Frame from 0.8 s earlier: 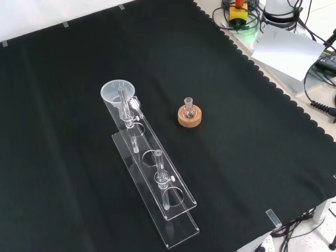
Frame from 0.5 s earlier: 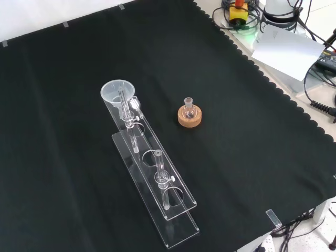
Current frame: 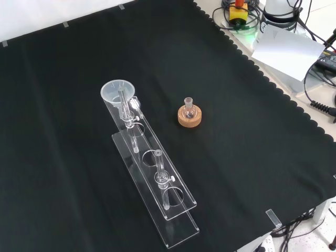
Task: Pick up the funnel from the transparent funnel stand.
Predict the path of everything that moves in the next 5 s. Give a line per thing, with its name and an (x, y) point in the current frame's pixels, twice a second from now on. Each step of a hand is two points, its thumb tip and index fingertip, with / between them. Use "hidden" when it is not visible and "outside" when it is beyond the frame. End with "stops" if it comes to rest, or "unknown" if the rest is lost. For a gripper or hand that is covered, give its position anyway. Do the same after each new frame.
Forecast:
white five-fingered robot hand: outside outside outside (125, 12)/(87, 9) (129, 43)/(89, 40) (135, 61)/(90, 61) (141, 80)/(91, 81) (144, 85)/(91, 89) (145, 87)/(92, 94) (146, 88)/(92, 98) (145, 89)/(92, 99)

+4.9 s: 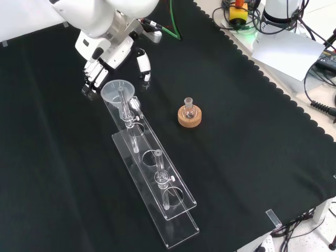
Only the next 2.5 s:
translucent plastic funnel: (119, 97) (119, 97) (119, 97) (119, 89) (121, 76) (122, 63)
white five-fingered robot hand: (144, 89)/(91, 99) (145, 91)/(93, 102) (147, 93)/(94, 105) (147, 87)/(96, 98) (147, 77)/(98, 85) (148, 67)/(100, 72)

